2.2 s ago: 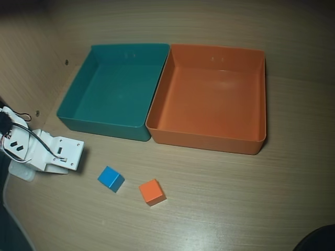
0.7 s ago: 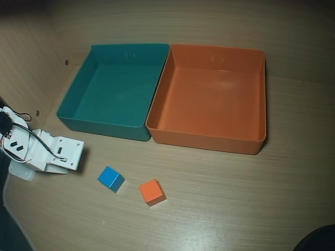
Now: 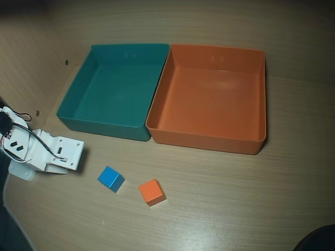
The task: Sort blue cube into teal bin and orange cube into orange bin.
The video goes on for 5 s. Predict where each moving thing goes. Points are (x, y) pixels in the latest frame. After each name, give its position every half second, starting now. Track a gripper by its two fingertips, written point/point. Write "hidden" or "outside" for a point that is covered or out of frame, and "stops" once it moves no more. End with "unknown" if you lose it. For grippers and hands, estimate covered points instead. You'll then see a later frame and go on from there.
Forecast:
blue cube: (111, 179) (111, 179) (111, 179) (111, 179) hidden (111, 179) hidden hidden hidden hidden (109, 85)
gripper: (67, 174)/(67, 174) (67, 174)/(67, 174) (67, 174)/(67, 174) (60, 171)/(70, 153) (86, 190)/(101, 165) (93, 187)/(111, 165) (98, 188)/(116, 166) (107, 191)/(123, 171) (108, 192)/(116, 182) (111, 139)/(117, 125) (110, 76)/(109, 67)

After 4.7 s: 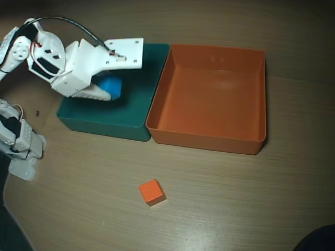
blue cube: (110, 88) (108, 83) (122, 84) hidden hidden hidden (129, 91) stops
orange cube: (152, 192) (152, 192) (152, 192) (152, 192) (152, 192) (152, 192) (152, 192) (152, 192) (152, 192) (153, 199) (155, 202)
gripper: (115, 98)/(117, 86) (113, 87)/(112, 79) (127, 88)/(125, 79) (127, 88)/(125, 69) (127, 99)/(128, 99) (144, 141)/(144, 140) (157, 192)/(157, 189) (156, 204)/(157, 167) (156, 210)/(155, 175) (163, 214)/(162, 192) (164, 215)/(163, 202)

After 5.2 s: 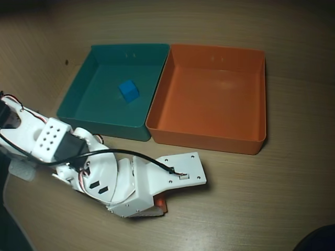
orange cube: (155, 202) (158, 135) (175, 84) (196, 71) (217, 72) (213, 106) stops
gripper: (165, 214)/(164, 201) (169, 151)/(174, 134) (179, 86)/(180, 70) (221, 78)/(219, 64) (231, 77)/(228, 65) (230, 77)/(223, 52) (231, 77)/(227, 63) (226, 88)/(226, 87) (184, 108)/(184, 108) (101, 164)/(102, 163) (82, 173)/(83, 172)

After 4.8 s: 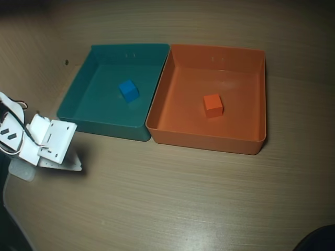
gripper: (82, 169)/(82, 169) (83, 173)/(84, 173) (67, 176)/(67, 175) stops

